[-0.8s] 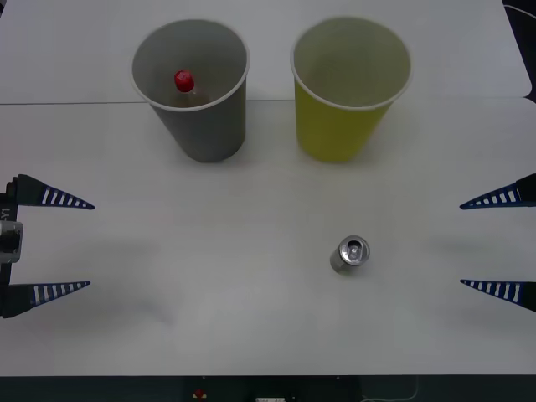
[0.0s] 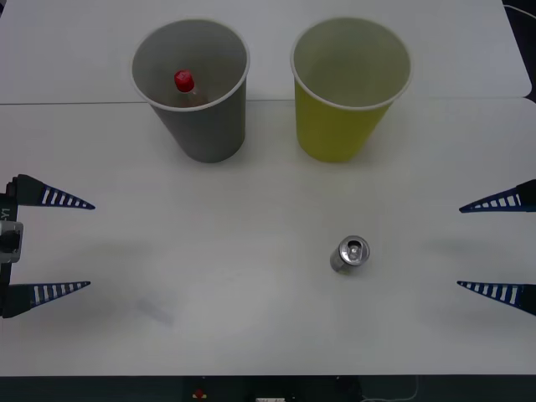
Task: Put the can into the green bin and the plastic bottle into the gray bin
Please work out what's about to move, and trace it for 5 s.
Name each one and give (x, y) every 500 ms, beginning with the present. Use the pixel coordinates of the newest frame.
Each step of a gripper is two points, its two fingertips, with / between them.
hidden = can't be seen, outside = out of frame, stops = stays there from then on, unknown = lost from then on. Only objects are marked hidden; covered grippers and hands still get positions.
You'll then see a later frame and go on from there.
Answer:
black soda can: (349, 255) (349, 255) (349, 255) (349, 255) (349, 255) (349, 255) (349, 258) (349, 262) (357, 260) (370, 249) (384, 219)
robot's right gripper: (463, 280)/(464, 212) (441, 288)/(444, 224) (418, 295)/(422, 234) (387, 293)/(396, 236) (358, 289)/(369, 237) (336, 284)/(350, 235) (337, 272)/(344, 246) (340, 261)/(340, 259) (344, 258)/(345, 256) (360, 247)/(360, 244) (373, 212)/(374, 210)

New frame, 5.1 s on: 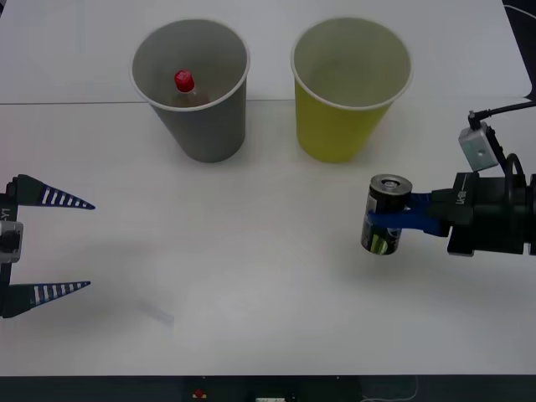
black soda can: (386, 214) (406, 151) (429, 80) (404, 32) (374, 65) (344, 104) hidden hidden hidden hidden hidden
robot's right gripper: (374, 206)/(375, 204) (393, 140)/(395, 138) (414, 68)/(416, 67) (391, 24)/(394, 23) (373, 8)/(378, 6) (352, 17)/outside (355, 32)/(388, 3) (370, 83)/(393, 29) (395, 142)/(406, 77) (418, 197)/(418, 129) (431, 238)/(430, 169)

